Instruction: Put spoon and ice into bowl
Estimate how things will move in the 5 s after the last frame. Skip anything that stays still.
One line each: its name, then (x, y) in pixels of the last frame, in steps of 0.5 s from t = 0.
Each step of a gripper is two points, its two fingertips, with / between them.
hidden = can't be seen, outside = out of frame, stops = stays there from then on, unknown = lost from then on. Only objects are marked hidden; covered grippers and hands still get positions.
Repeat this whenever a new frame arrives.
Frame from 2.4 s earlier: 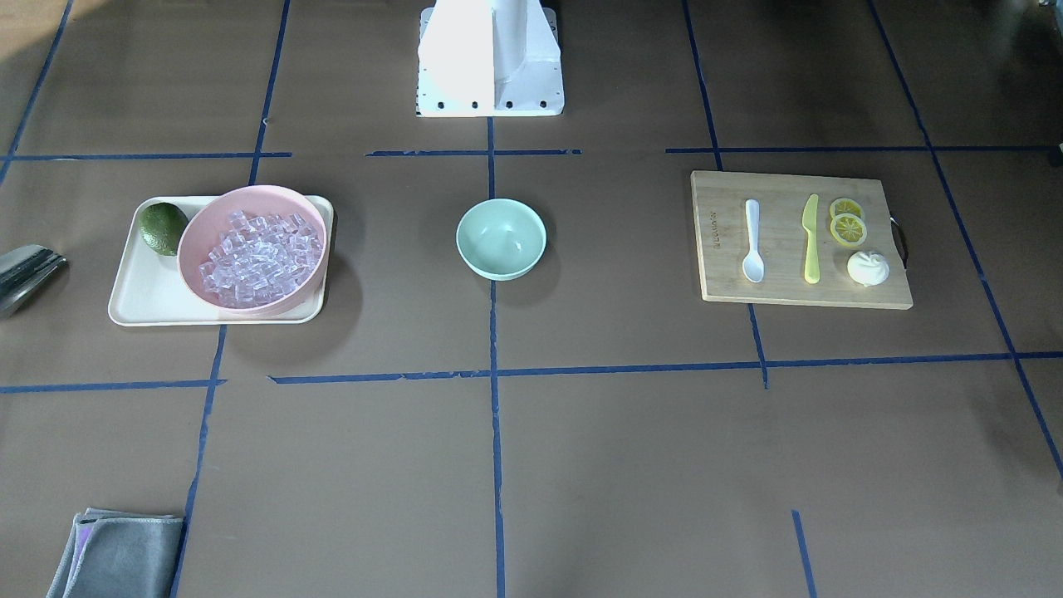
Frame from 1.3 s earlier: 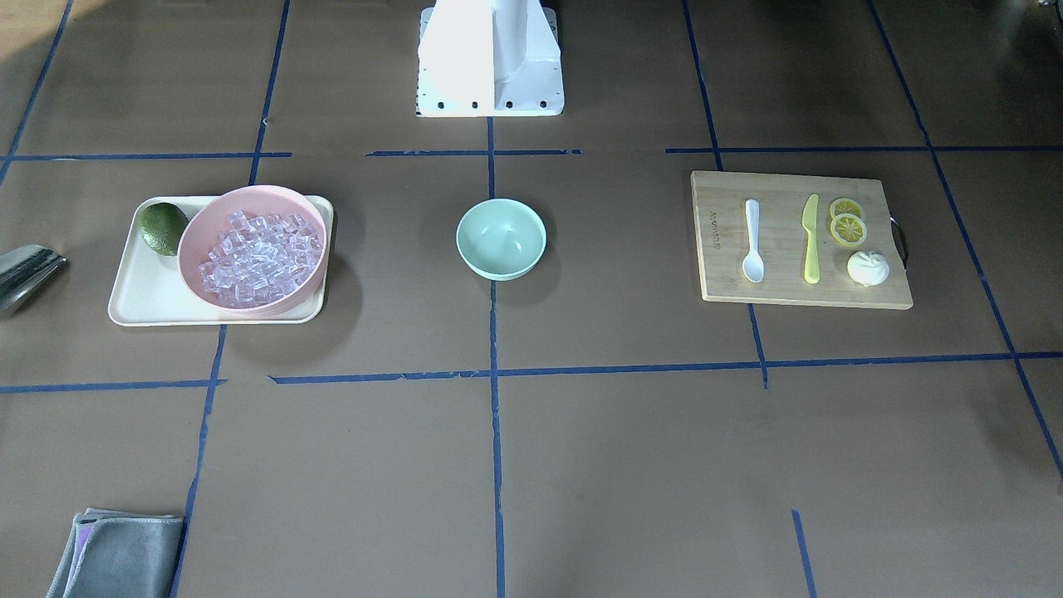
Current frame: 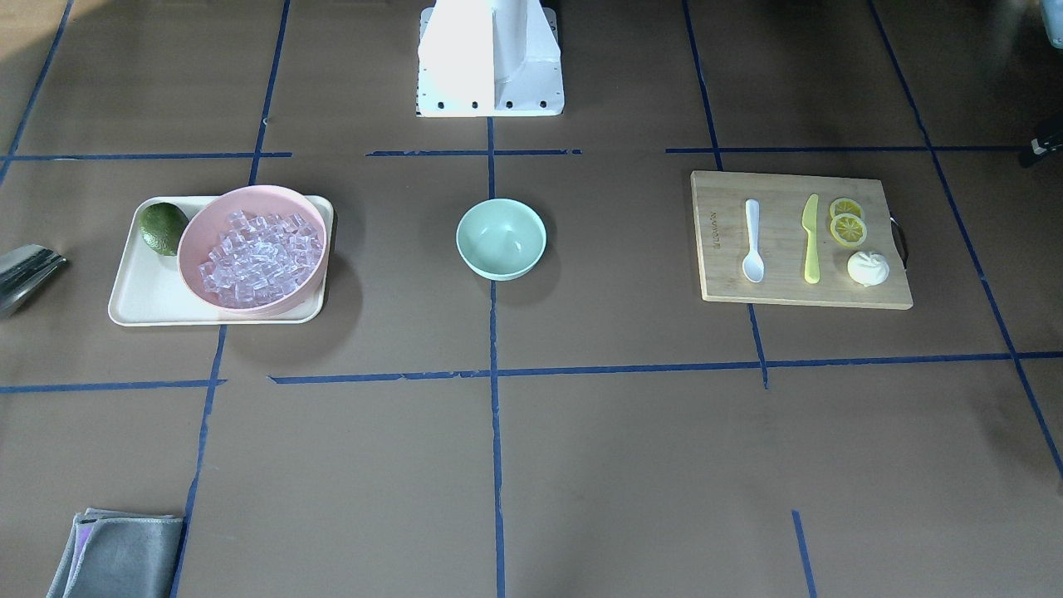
white plastic spoon: (752, 243) (752, 243) (752, 243) (752, 243) (752, 243) (752, 243) (752, 243) (751, 243) (741, 241) (696, 233) (609, 216)
robot's left gripper: outside/(1024, 163) (958, 211)/(905, 197) (849, 243)/(794, 232) (798, 262)/(744, 249) (784, 262)/(737, 250) (777, 259)/(740, 249) (770, 255)/(735, 247) (764, 254)/(738, 248) (752, 251)/(744, 249) (701, 240)/(693, 239) (598, 196)/(589, 195)

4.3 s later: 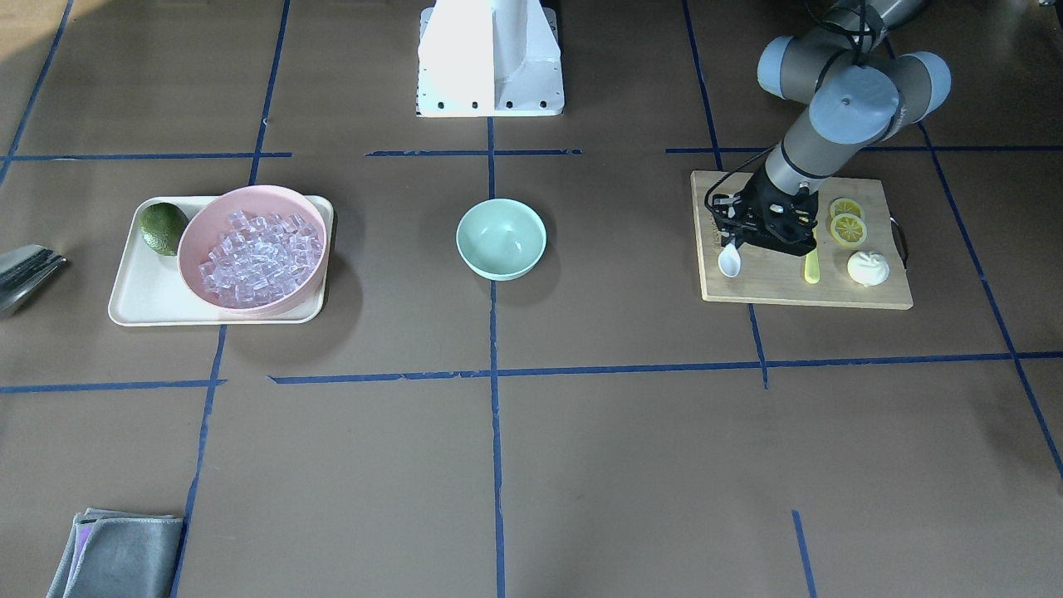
white plastic spoon: (729, 239) (642, 222) (555, 205) (524, 209) (510, 220) (500, 228) stops
robot's left gripper: (732, 247)/(724, 245) (633, 211)/(624, 210) (554, 199)/(545, 199) (515, 218)/(506, 218) (514, 216)/(487, 214) (532, 219)/(491, 217) (641, 225)/(600, 221) (761, 211)/(718, 204) (786, 208)/(742, 201) stops
robot's right gripper: outside outside outside outside outside outside (136, 253)/(74, 265) (269, 252)/(211, 255) (299, 253)/(242, 253) stops

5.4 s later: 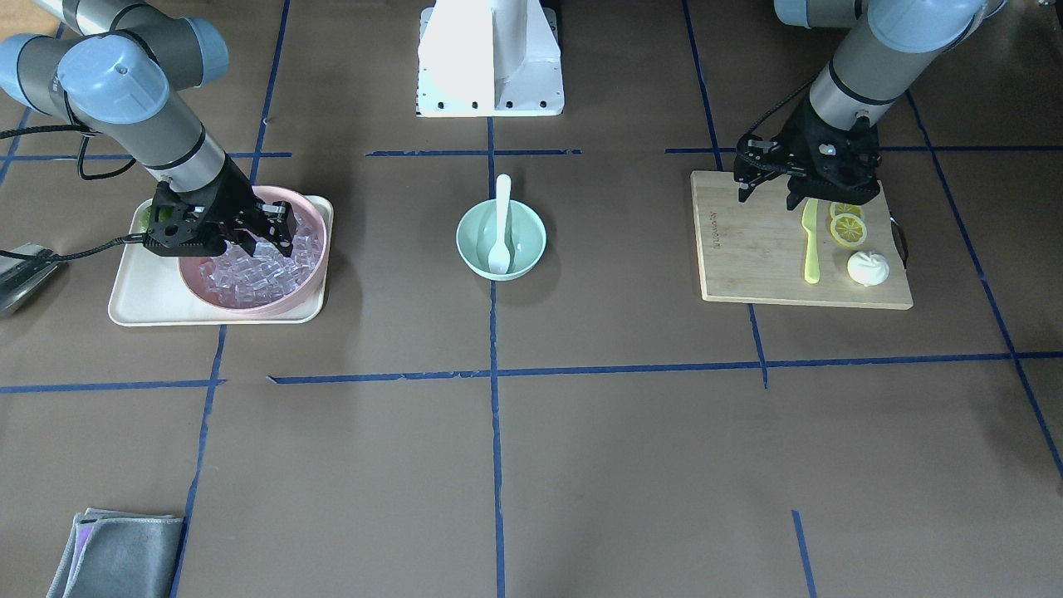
clear ice cube: (274, 252) (315, 240) (356, 227) (397, 222) (437, 225) (477, 227) (489, 236) (490, 247) stops
robot's left gripper: (786, 207)/(742, 200) (786, 207)/(741, 200) (799, 200)/(754, 193) (846, 197)/(796, 189) (862, 195)/(798, 185) (861, 195)/(798, 185) (862, 195)/(797, 185) (865, 194)/(801, 184) (904, 189)/(839, 179) (998, 189)/(931, 176) outside/(1056, 177)
robot's right gripper: (292, 254)/(257, 254) (281, 248)/(264, 248) (331, 230)/(314, 231) (444, 222)/(428, 223) (499, 231)/(483, 230) (502, 232)/(486, 231) (510, 232)/(480, 231) (486, 223)/(431, 220) (289, 215)/(229, 216) (41, 224)/outside outside

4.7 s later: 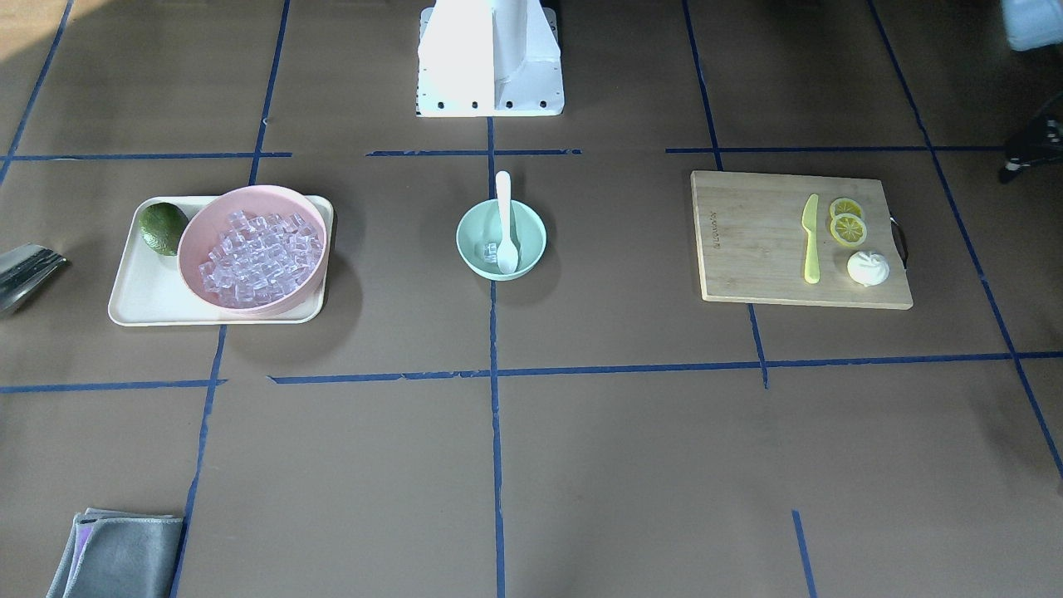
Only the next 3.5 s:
robot's left gripper: outside/(998, 179) outside outside outside/(1060, 162) outside/(1055, 156) stops

